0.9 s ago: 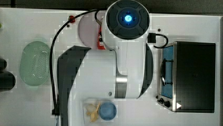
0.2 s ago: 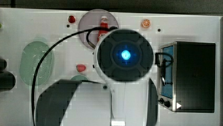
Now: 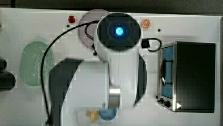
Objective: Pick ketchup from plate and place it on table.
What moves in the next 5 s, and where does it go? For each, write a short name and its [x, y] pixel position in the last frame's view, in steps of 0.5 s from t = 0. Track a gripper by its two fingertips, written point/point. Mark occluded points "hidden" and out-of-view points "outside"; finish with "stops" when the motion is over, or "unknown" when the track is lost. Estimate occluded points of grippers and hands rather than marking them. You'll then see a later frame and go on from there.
red ketchup bottle: hidden [103, 34] [103, 34] hidden [102, 32] [101, 28] [103, 27] hidden hidden hidden [125, 46]
gripper: [121, 64]/[102, 52] [116, 58]/[100, 53] [115, 51]/[99, 49] [112, 43]/[96, 42] [112, 44]/[99, 43] [112, 40]/[98, 40] [110, 38]/[100, 38] [110, 41]/[100, 40] [113, 37]/[101, 35] [126, 44]/[111, 40] [128, 62]/[116, 57]

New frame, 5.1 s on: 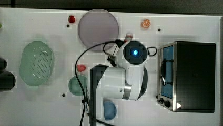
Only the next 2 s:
red ketchup bottle: [124, 52] [120, 61] [117, 65] stops
gripper: [127, 68]/[115, 63] [122, 79]/[112, 75] [123, 76]/[110, 71] [124, 71]/[110, 65] [130, 56]/[114, 44]

